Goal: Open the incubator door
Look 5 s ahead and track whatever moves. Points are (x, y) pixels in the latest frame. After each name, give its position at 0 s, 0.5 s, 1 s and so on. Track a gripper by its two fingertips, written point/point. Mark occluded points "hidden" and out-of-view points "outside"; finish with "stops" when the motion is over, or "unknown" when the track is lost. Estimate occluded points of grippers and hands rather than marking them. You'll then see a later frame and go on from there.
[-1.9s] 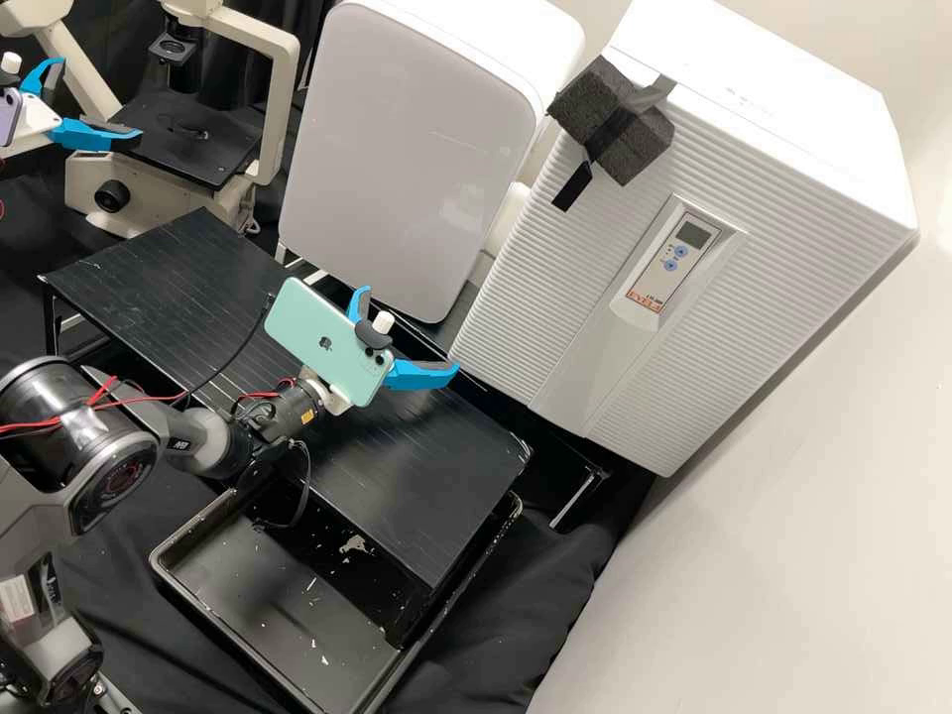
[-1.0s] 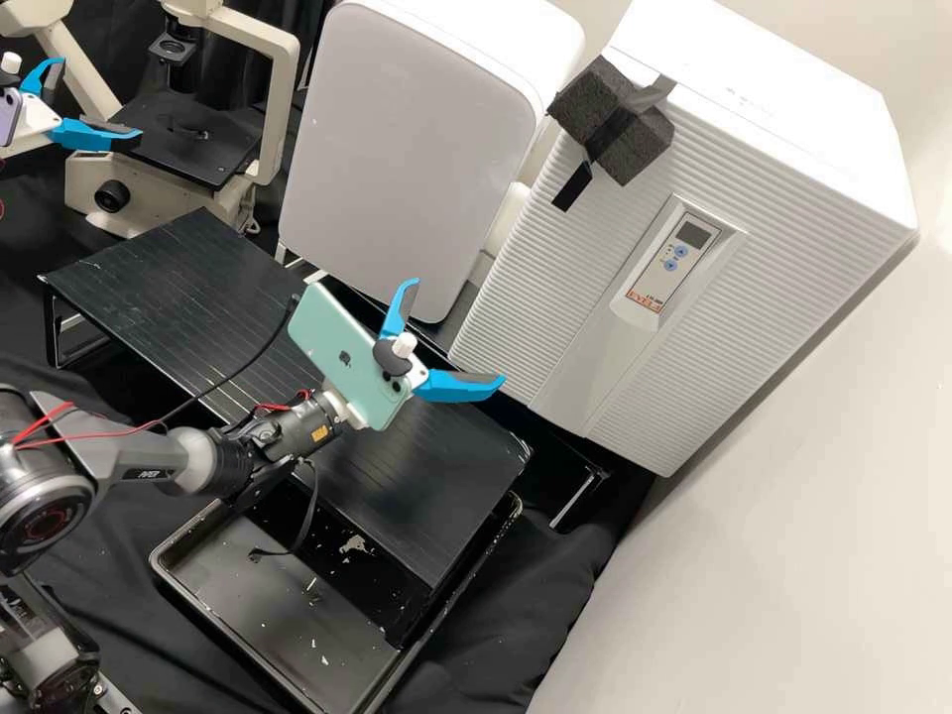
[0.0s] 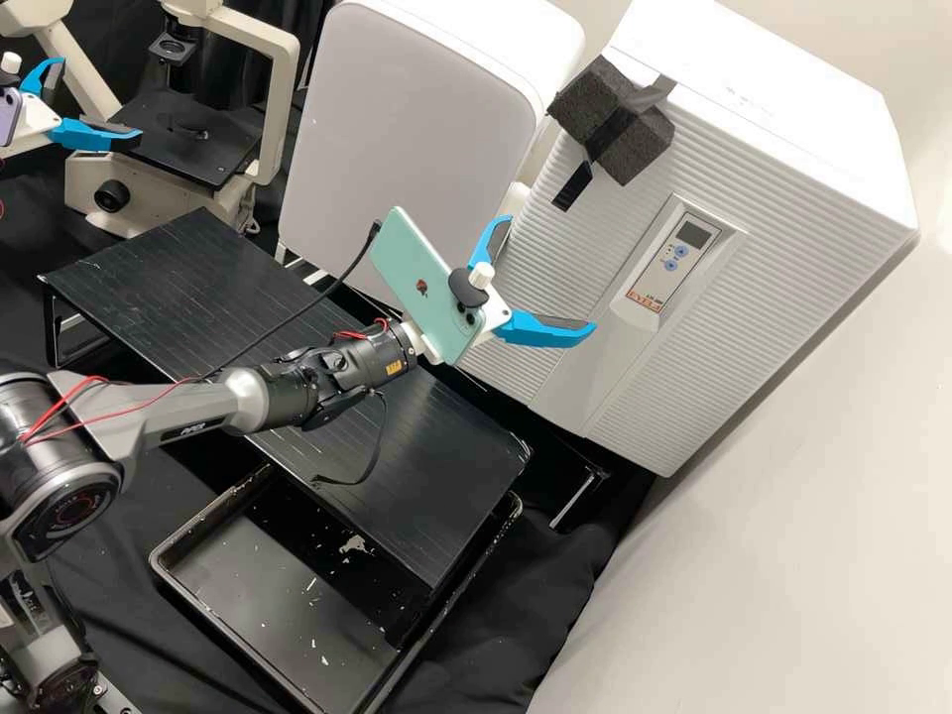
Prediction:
white ribbed incubator door: (657, 280) (657, 280) (657, 280) (657, 280) (657, 280) (657, 280) (657, 280) (657, 280) (657, 284) (656, 293) (655, 303)
right gripper: (512, 217)/(595, 326) (513, 219)/(594, 323) (514, 220)/(593, 321) (515, 222)/(592, 318) (517, 217)/(589, 304) (519, 214)/(585, 291) (519, 214)/(578, 282) (519, 214)/(572, 272) (518, 222)/(562, 271) (515, 241)/(547, 284) (512, 261)/(531, 297)

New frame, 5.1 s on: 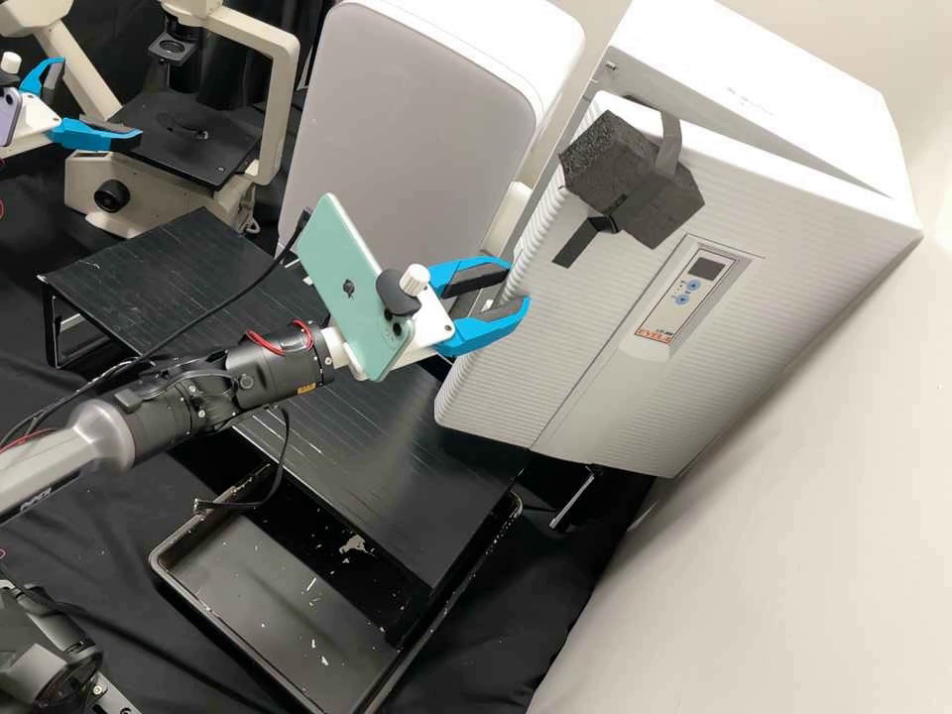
white ribbed incubator door: (654, 305) (656, 309) (657, 314) (659, 318) (659, 318) (659, 318) (659, 318) (659, 318) (659, 318) (659, 318) (662, 326)
right gripper: (512, 265)/(528, 299) (514, 270)/(535, 308) (517, 276)/(542, 317) (519, 281)/(549, 326) (519, 265)/(561, 343) (519, 249)/(573, 359) (519, 234)/(585, 376) (472, 180)/(557, 318) (503, 209)/(567, 333) (519, 248)/(580, 361) (532, 296)/(590, 403)

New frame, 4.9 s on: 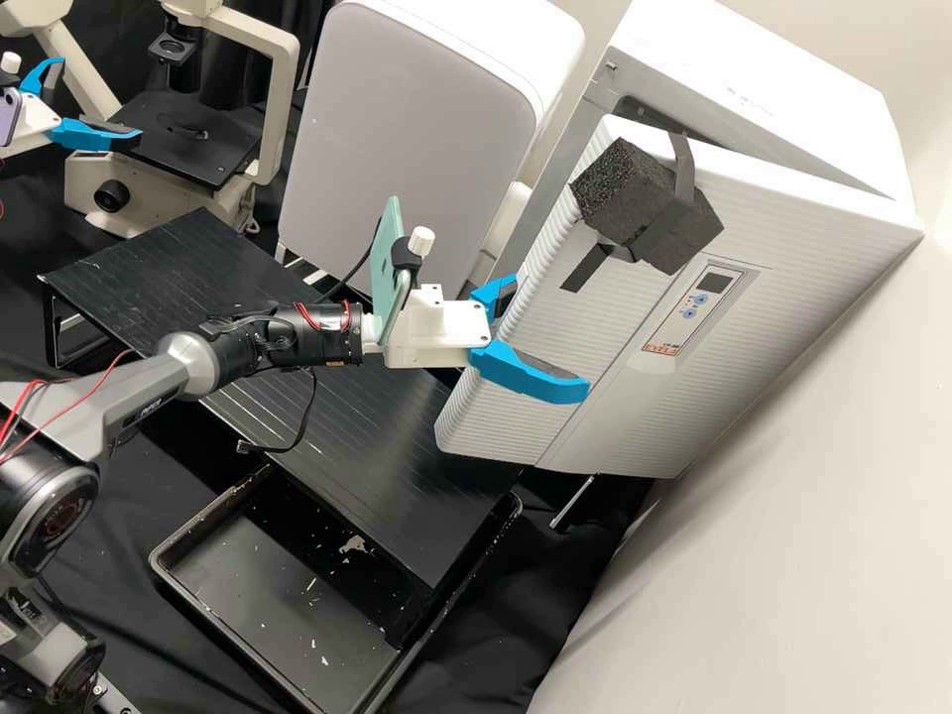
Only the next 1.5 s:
white ribbed incubator door: (659, 318) (676, 358) (696, 386) (695, 385)
right gripper: (525, 278)/(589, 384) (559, 366)/(592, 480) (566, 399)/(578, 508) (563, 395)/(574, 499)

